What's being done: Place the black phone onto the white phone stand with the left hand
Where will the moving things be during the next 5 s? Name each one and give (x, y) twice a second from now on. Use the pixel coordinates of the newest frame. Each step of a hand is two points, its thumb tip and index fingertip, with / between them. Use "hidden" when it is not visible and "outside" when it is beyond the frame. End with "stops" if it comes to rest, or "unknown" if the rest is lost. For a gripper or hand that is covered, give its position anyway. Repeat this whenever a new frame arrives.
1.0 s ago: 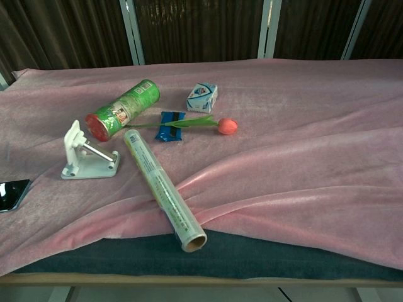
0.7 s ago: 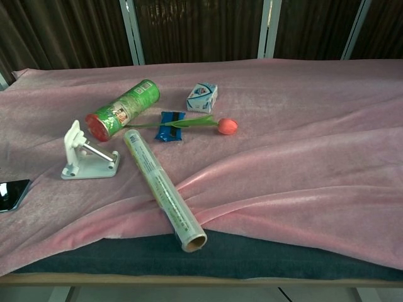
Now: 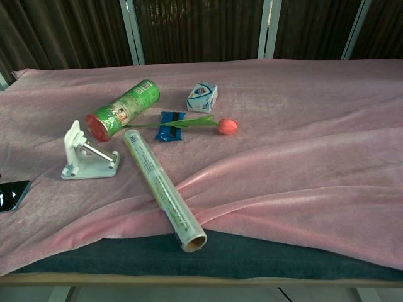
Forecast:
black phone with teal back: (5, 196) (4, 199) (8, 194) hidden (6, 101) (28, 104) (49, 110) (64, 120) (68, 128) stops
left robot hand: outside outside (0, 213)/(6, 181) outside (4, 124)/(27, 91) (25, 124)/(49, 97) (45, 127)/(68, 103) (58, 134)/(80, 113) (63, 143)/(84, 121) (64, 143)/(85, 122) (61, 148)/(75, 118)

